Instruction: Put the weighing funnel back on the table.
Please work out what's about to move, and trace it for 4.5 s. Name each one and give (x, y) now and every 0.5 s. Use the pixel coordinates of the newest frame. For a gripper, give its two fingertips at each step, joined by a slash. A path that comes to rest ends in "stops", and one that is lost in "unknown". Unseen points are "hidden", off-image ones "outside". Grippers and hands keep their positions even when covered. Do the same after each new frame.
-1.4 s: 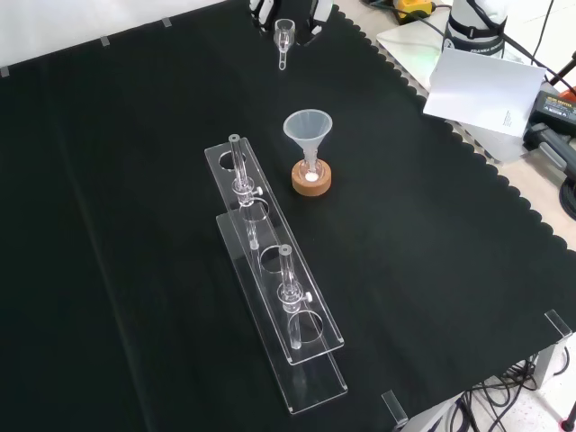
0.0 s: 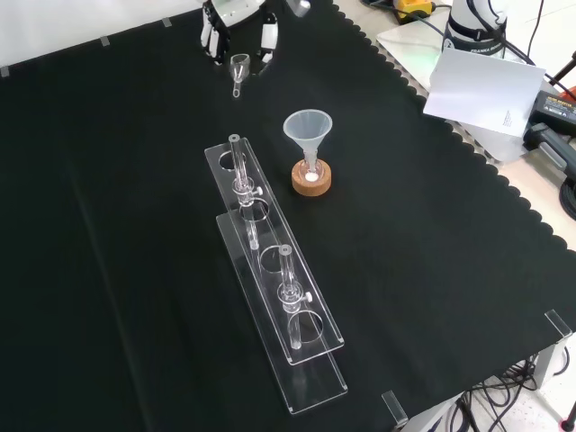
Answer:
glass weighing funnel: (239, 72) (219, 103) (206, 130) (207, 148) (209, 157) (210, 162) (212, 166) stops
robot gripper: (222, 68)/(257, 74) (204, 101)/(237, 105) (192, 129)/(224, 131) (193, 147)/(223, 146) (195, 157)/(225, 154) (197, 162)/(227, 157) (198, 167)/(228, 161) (193, 168)/(234, 161) (188, 169)/(240, 161) (183, 170)/(247, 161)

